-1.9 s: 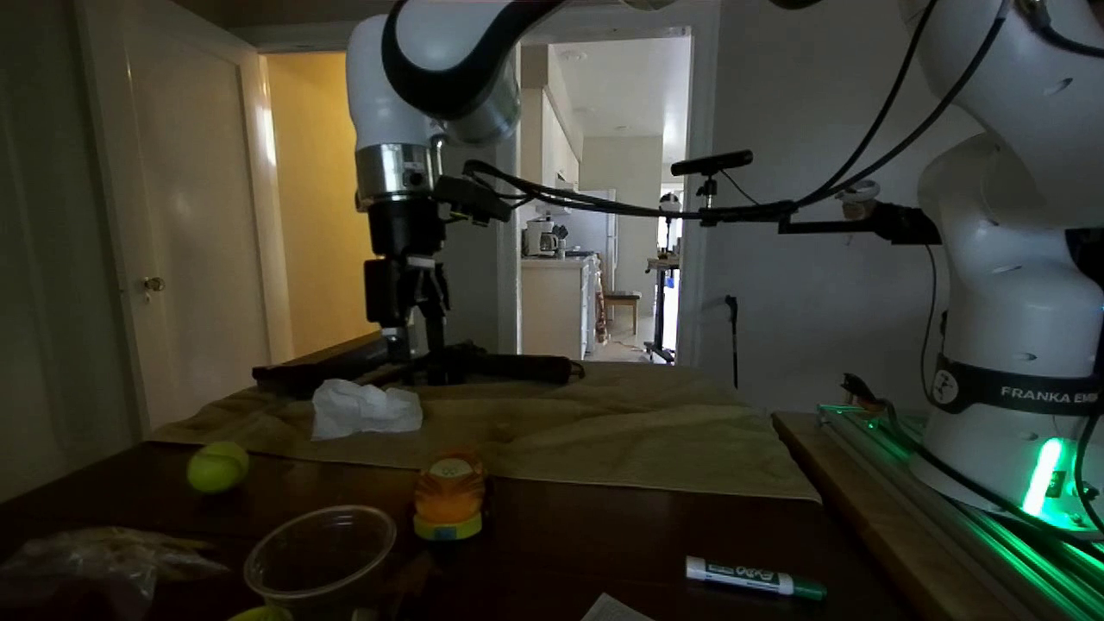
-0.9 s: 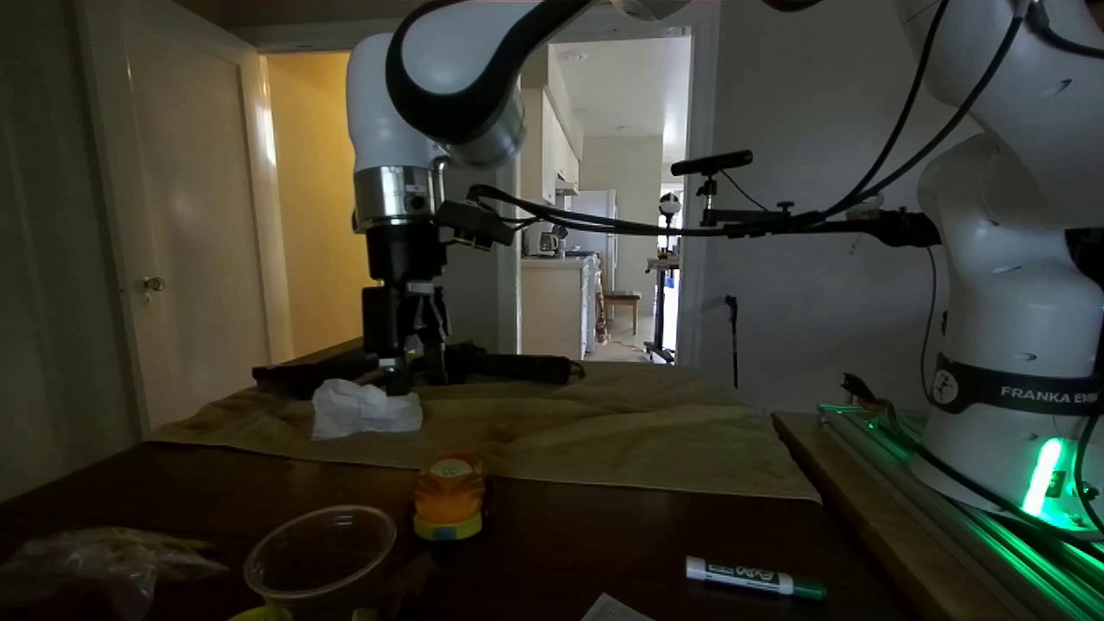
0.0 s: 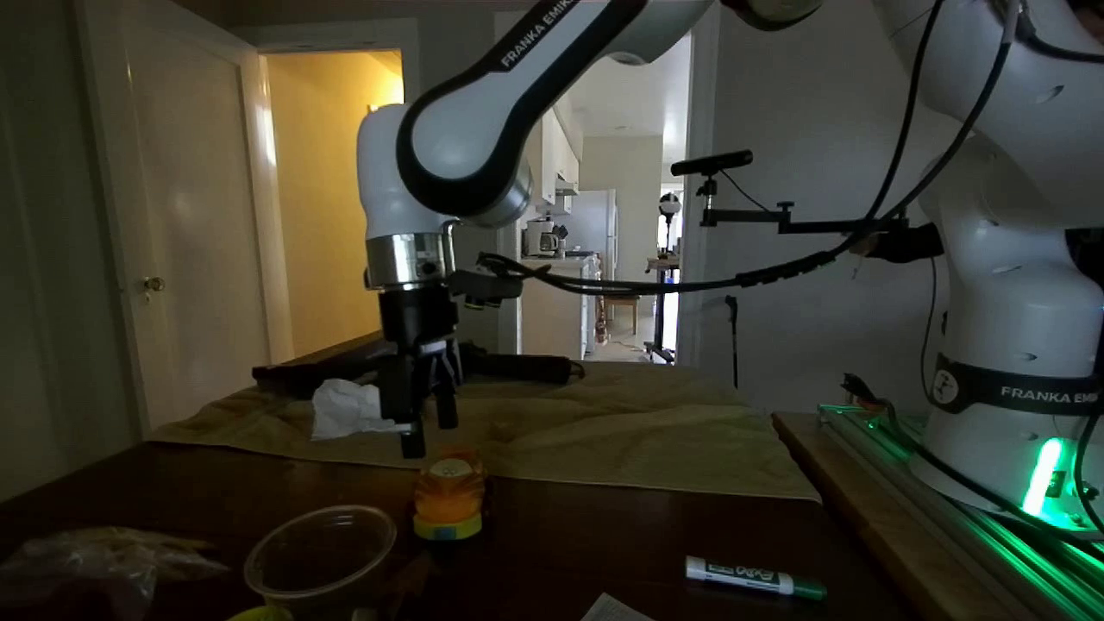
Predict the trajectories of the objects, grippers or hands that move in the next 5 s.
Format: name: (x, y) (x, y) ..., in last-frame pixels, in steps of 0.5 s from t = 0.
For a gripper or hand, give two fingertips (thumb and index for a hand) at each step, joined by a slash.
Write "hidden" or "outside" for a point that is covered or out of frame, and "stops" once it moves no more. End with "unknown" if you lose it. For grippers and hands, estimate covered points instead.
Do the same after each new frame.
orange toy car: (450, 499) (449, 502) (448, 504) (448, 504) (445, 485) (418, 473) (369, 443) (330, 423) (320, 425) (297, 418) (309, 407)
gripper: (448, 427)/(417, 454) (459, 464)/(436, 490) (452, 477)/(444, 486) (447, 475)/(442, 481) (439, 468)/(436, 471) (412, 458)/(408, 460) (364, 428)/(360, 429) (320, 398)/(315, 397) (319, 400)/(314, 398) (301, 394)/(296, 391) (320, 377)/(317, 372)

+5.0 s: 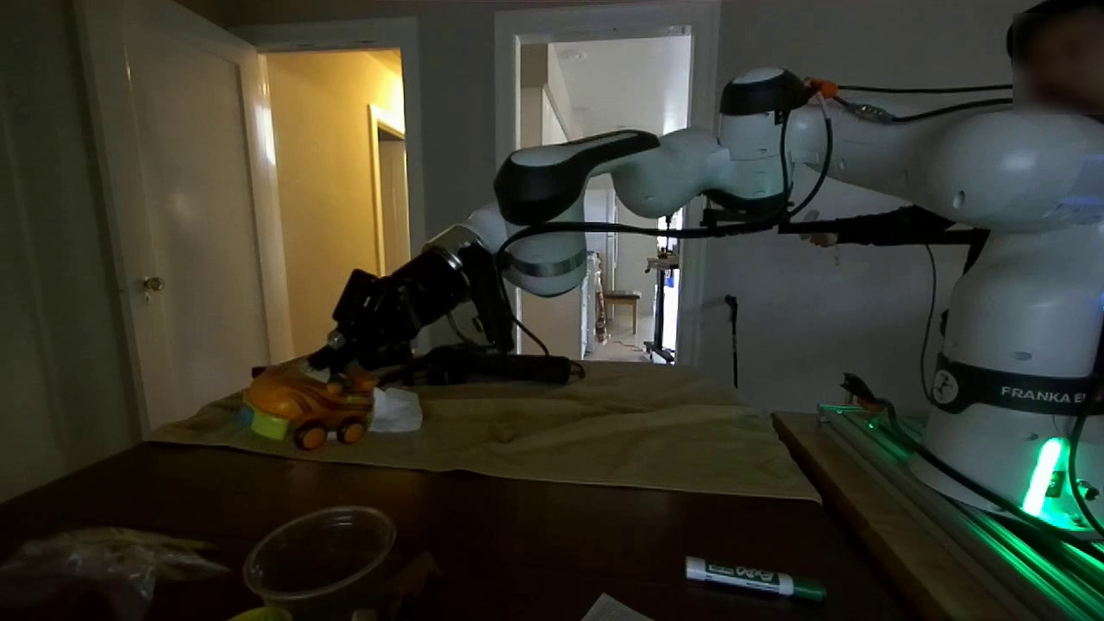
orange toy car: (309, 407) (355, 410) (395, 393) (399, 406) (384, 423) (352, 436) (328, 451) (313, 465) (307, 481) (302, 501) (301, 516)
human hand: (816, 233)/(809, 240) (810, 211)/(802, 220) (806, 204)/(797, 213) (815, 217)/(807, 225) (822, 230)/(815, 238) (822, 237)/(815, 245) (822, 240)/(815, 249) (825, 242)/(816, 250) (827, 247)/(818, 256) (829, 253)/(820, 262) (830, 256)/(821, 265)
gripper: (320, 377)/(317, 372) (366, 387)/(362, 382) (394, 367)/(390, 363) (403, 376)/(399, 375) (377, 406)/(373, 405) (346, 414)/(341, 414) (320, 430)/(315, 429) (311, 440)/(305, 439) (303, 455)/(298, 453) (301, 474)/(295, 473) (297, 494)/(292, 493)

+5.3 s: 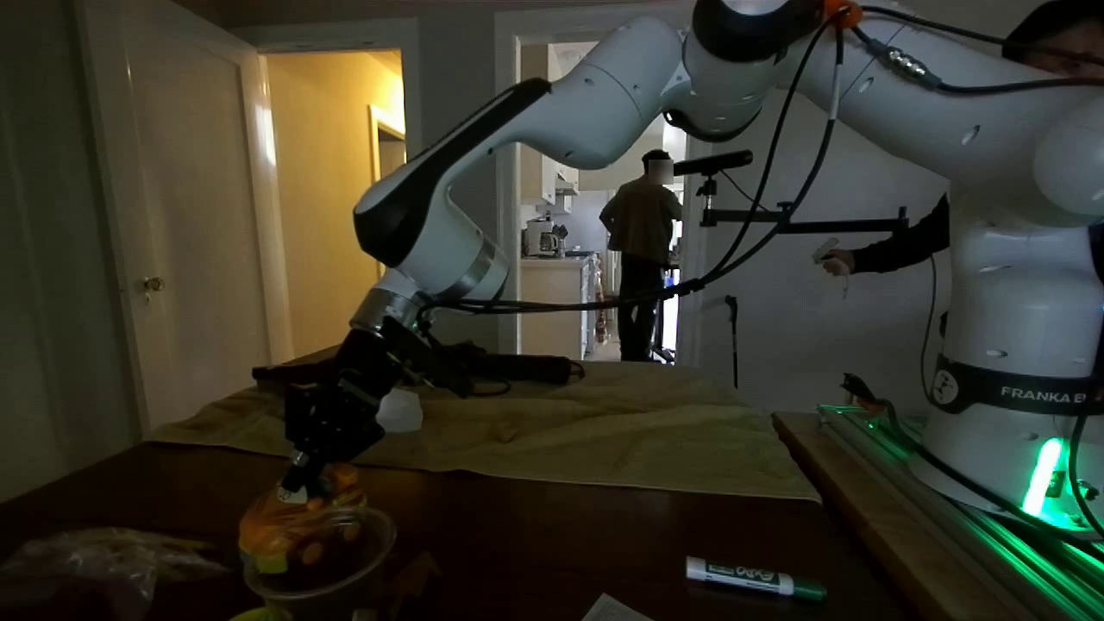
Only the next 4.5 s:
orange toy car: (304, 521) (317, 517) (359, 511) (432, 506) (488, 507) (515, 497) (419, 507) (347, 514) (275, 520) (207, 526)
clear plastic bag: (107, 566) (107, 566) (107, 566) (107, 566) (107, 566) (107, 566) (107, 566) (98, 568) (88, 569) (79, 571)
human hand: (830, 255)/(821, 264) (839, 251)/(830, 260) (847, 243)/(840, 250) (852, 235)/(845, 242) outside (833, 195)/(824, 203) (825, 193)/(818, 202) (829, 197)/(822, 206) (834, 201)/(826, 210) (838, 205)/(830, 214)
gripper: (300, 494)/(294, 492) (312, 491)/(307, 489) (354, 484)/(348, 481) (427, 477)/(422, 475) (499, 483)/(481, 475) (545, 466)/(496, 446) (544, 384)/(490, 364) (532, 367)/(479, 346) (520, 393)/(464, 375) (524, 408)/(470, 396)

